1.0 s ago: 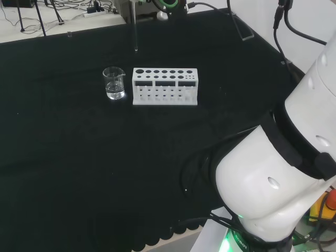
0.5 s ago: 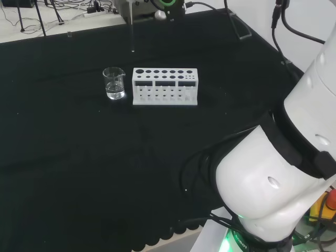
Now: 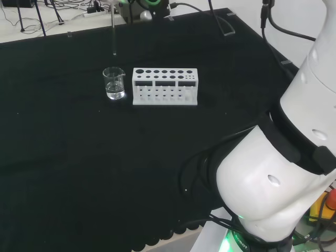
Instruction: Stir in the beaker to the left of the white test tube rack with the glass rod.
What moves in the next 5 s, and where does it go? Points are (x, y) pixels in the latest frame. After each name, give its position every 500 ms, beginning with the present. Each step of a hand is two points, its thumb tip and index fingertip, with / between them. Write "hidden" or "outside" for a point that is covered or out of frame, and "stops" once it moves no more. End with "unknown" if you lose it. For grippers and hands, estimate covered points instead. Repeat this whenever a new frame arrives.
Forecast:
glass rod: (113, 23) (102, 29) (104, 37) (107, 45) (109, 54) (105, 53) (113, 57) (119, 57) (106, 59) (111, 57) (112, 57)
five-fingered robot hand: (114, 2)/(110, 1) (103, 6)/(99, 6) (106, 13)/(101, 14) (108, 21)/(103, 23) (110, 28)/(106, 31) (106, 26)/(102, 30) (114, 31)/(110, 34) (119, 30)/(115, 34) (106, 34)/(102, 37) (111, 30)/(108, 34) (112, 31)/(108, 34)

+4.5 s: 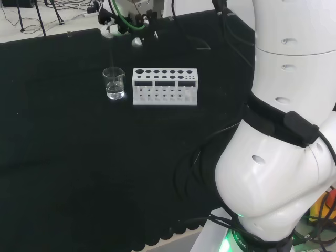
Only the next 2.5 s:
robot's hand: (109, 28) (110, 33) (103, 32) (113, 30) (109, 33) (103, 30)

